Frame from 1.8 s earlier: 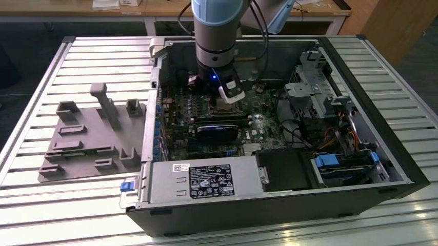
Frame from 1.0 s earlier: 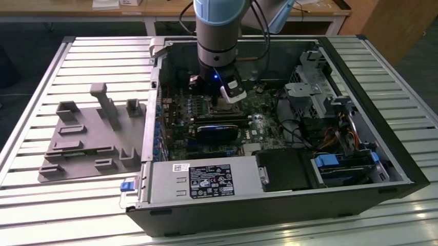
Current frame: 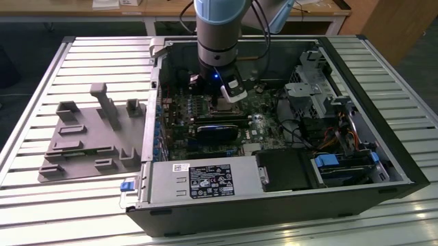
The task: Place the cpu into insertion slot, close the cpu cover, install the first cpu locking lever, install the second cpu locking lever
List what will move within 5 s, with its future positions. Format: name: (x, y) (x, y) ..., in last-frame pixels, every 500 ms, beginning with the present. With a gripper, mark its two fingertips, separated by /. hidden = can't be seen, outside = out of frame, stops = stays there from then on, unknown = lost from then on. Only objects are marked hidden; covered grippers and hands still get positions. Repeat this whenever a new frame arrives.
gripper: (215, 105)/(215, 105) (214, 105)/(214, 105) (214, 105)/(214, 105) (215, 105)/(215, 105) (215, 105)/(215, 105) (215, 104)/(215, 104) (216, 107)/(216, 107) (220, 107)/(220, 107) (224, 107)/(224, 107) stops

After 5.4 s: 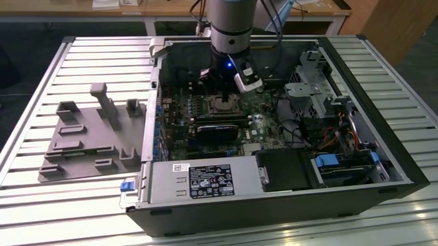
gripper: (225, 103)/(225, 103) (225, 101)/(225, 101) (225, 101)/(225, 101) (225, 101)/(225, 101) (224, 101)/(224, 101) (219, 101)/(219, 101) (214, 101)/(214, 101) (209, 102)/(209, 102) (204, 102)/(204, 102) (201, 100)/(201, 100) (200, 97)/(199, 97)

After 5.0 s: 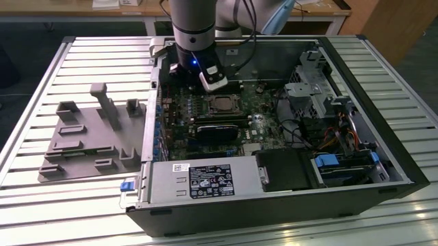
second metal cpu locking lever: (205, 89) (205, 89) (205, 89) (205, 89) (205, 89) (205, 89) (206, 88) (207, 87) (210, 87) (215, 89) (218, 91)
gripper: (200, 97)/(199, 97) (199, 95)/(199, 95) (199, 93)/(199, 93) (199, 91)/(199, 91) (198, 89)/(198, 89) (198, 85)/(198, 85) (198, 85)/(198, 85) (202, 85)/(202, 85) (206, 85)/(206, 85) (210, 86)/(210, 86) (213, 87)/(213, 87)

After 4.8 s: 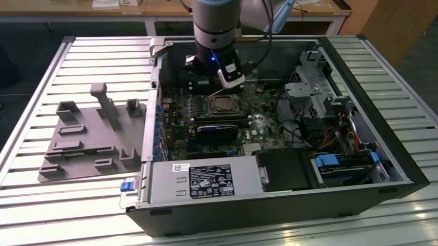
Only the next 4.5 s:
gripper: (212, 86)/(212, 86) (213, 88)/(213, 88) (214, 90)/(214, 90) (215, 91)/(215, 91) (216, 91)/(215, 91) (216, 91)/(216, 91) (219, 91)/(219, 91) (221, 91)/(221, 91) stops

